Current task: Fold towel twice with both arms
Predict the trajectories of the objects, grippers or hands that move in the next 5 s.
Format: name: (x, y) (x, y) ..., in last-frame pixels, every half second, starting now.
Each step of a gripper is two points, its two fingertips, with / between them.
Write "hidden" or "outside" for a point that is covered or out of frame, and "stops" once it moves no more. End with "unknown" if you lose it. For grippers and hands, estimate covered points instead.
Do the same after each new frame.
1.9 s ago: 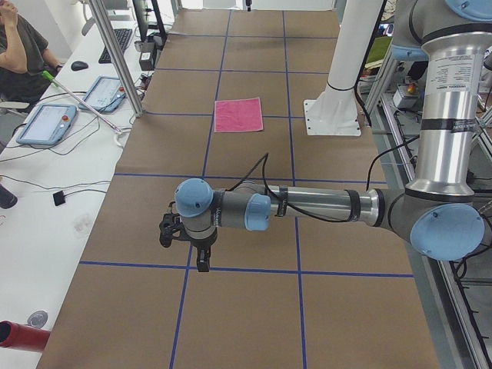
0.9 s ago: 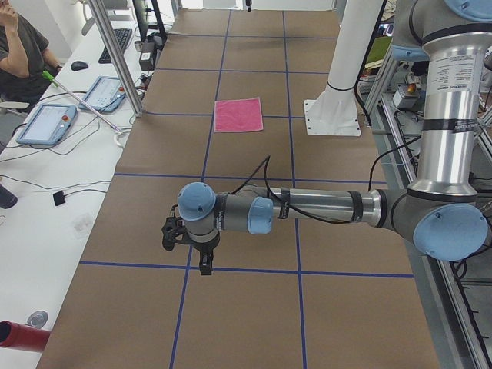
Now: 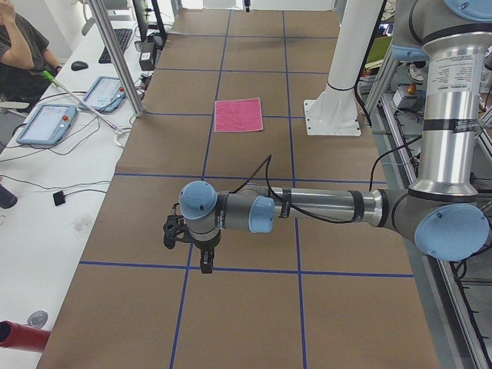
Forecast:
robot's left gripper: (209, 268)/(212, 240) (209, 267)/(212, 239) (208, 261)/(211, 233) (207, 251)/(211, 224) (206, 245)/(210, 218) (210, 223)/(209, 198) (215, 189)/(211, 168) (231, 161)/(223, 143) (234, 153)/(226, 136) stops
robot's right gripper: (249, 14)/(250, 8) (247, 18)/(246, 13) (244, 30)/(245, 25) (242, 54)/(245, 49) (246, 73)/(251, 68) (253, 90)/(260, 85) (255, 97)/(264, 93) (255, 100)/(263, 96) (256, 100)/(261, 98) stops

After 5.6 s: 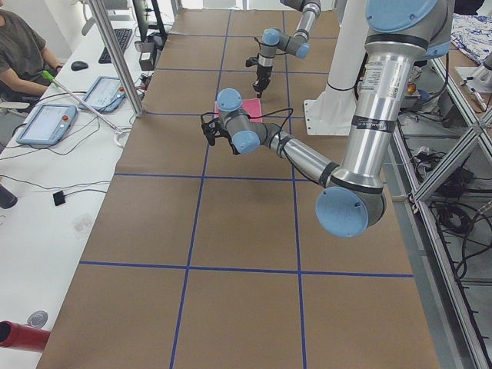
robot's left gripper: (234, 153)/(226, 136) (236, 146)/(227, 129) (251, 139)/(242, 124) (264, 135)/(256, 120) (271, 130)/(264, 117) (271, 131)/(264, 119) (269, 132)/(263, 122) (267, 131)/(263, 123) stops

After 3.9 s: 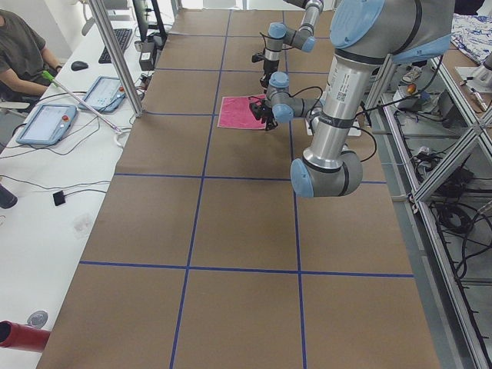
robot's left gripper: (267, 131)/(262, 124) (265, 130)/(262, 125) (265, 130)/(262, 125) (264, 128)/(263, 126) (263, 126)/(263, 126) (264, 123)/(264, 123) (266, 120)/(266, 120) (268, 118)/(268, 118) (271, 115)/(271, 115) (260, 112)/(260, 112) (246, 115)/(246, 115)
robot's right gripper: (265, 95)/(265, 95) (265, 95)/(265, 95) (265, 95)/(265, 95) (265, 95)/(265, 95) (265, 95)/(265, 95) (265, 95)/(265, 94) (268, 94)/(268, 94) (270, 93)/(270, 93) (272, 92)/(272, 92) (261, 91)/(261, 91) (250, 89)/(250, 89)

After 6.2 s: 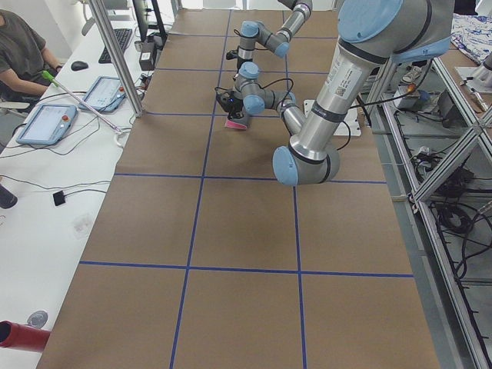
robot's left gripper: (229, 119)/(229, 119) (228, 120)/(228, 120) (227, 121)/(227, 121) (229, 123)/(224, 116) (231, 121)/(222, 108) stops
robot's right gripper: (240, 92)/(240, 92) (240, 92)/(240, 92) (238, 93)/(238, 93) (236, 94)/(239, 93) (232, 92)/(243, 89) (234, 91)/(247, 90) (240, 95)/(249, 96) (245, 98)/(253, 99) (247, 99)/(255, 99) (250, 100)/(256, 100) (254, 100)/(254, 100)

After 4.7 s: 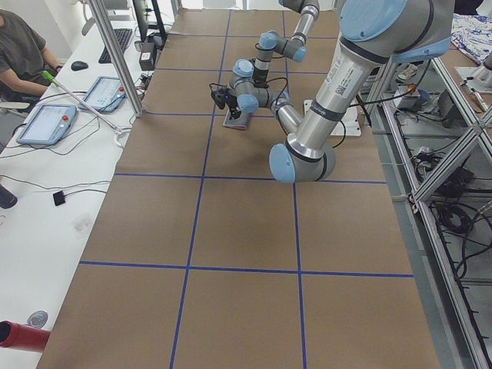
pink and grey towel: (237, 112) (237, 112) (239, 112) (248, 110) (258, 108) (255, 109) (253, 109) (253, 109) (252, 109) (246, 110) (237, 112)
robot's left gripper: (230, 119)/(221, 106) (230, 119)/(221, 106) (230, 119)/(221, 106) (230, 117)/(221, 104) (236, 119)/(227, 106) (248, 125)/(240, 113) (250, 127)/(244, 120) (248, 126)/(246, 123) (246, 123)/(245, 123) (236, 119)/(235, 119) (220, 114)/(220, 113)
robot's right gripper: (252, 101)/(255, 101) (254, 100)/(254, 100) (254, 99)/(254, 99) (268, 100)/(268, 100) (279, 103)/(279, 103) (266, 96)/(273, 95) (256, 91)/(271, 89) (257, 91)/(271, 89) (257, 91)/(271, 89) (255, 89)/(269, 88) (253, 88)/(267, 87)

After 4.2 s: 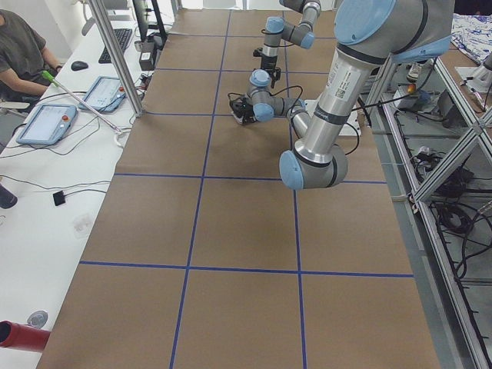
pink and grey towel: (251, 108) (242, 111) (233, 113) stops
robot's left gripper: (244, 122)/(244, 122) (229, 117)/(229, 117) (216, 111)/(216, 111) (209, 111)/(208, 109) (212, 111)/(205, 97) (222, 118)/(214, 105) (244, 122)/(236, 110) (253, 124)/(247, 117) (255, 125)/(250, 118) stops
robot's right gripper: (256, 90)/(271, 89) (254, 88)/(268, 87) (253, 88)/(267, 87) (252, 88)/(267, 87) (251, 87)/(265, 86) (246, 83)/(260, 83) (240, 81)/(254, 81) stops

